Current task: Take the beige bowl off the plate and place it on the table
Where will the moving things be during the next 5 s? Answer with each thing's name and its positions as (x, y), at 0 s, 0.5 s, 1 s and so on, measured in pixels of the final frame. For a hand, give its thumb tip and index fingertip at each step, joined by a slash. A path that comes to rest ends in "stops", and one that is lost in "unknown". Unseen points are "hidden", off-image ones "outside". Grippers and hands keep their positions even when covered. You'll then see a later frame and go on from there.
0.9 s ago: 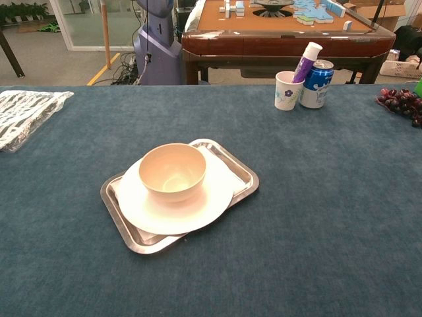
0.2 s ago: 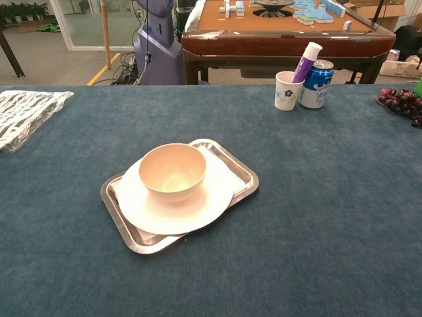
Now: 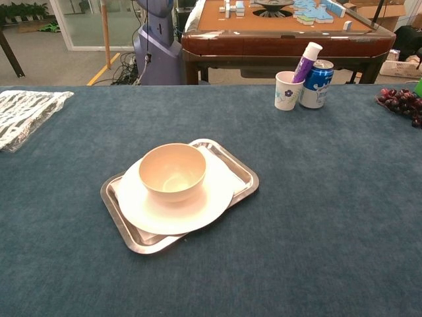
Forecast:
beige bowl: (172, 172) (172, 172) (172, 172) (172, 172) (172, 172) (172, 172) (172, 172) (172, 172) (168, 171) (157, 171) (140, 166)
five-fingered robot hand: outside (17, 176)/(47, 139) (80, 182)/(105, 149) (110, 187)/(131, 155) (133, 197)/(152, 166) (146, 204)/(161, 176) (154, 203)/(163, 178) (158, 201)/(162, 184) (159, 198)/(157, 187) (160, 197)/(153, 189) (154, 190)/(143, 182)

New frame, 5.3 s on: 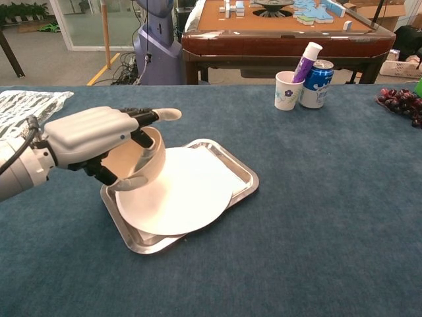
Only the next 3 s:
beige bowl: (133, 157) (99, 145) (63, 148) (49, 154) stops
five-fingered robot hand: (146, 180)/(134, 172) (112, 167)/(100, 159) (74, 168)/(63, 160) (52, 169)/(59, 150) (28, 161)/(60, 126) outside outside

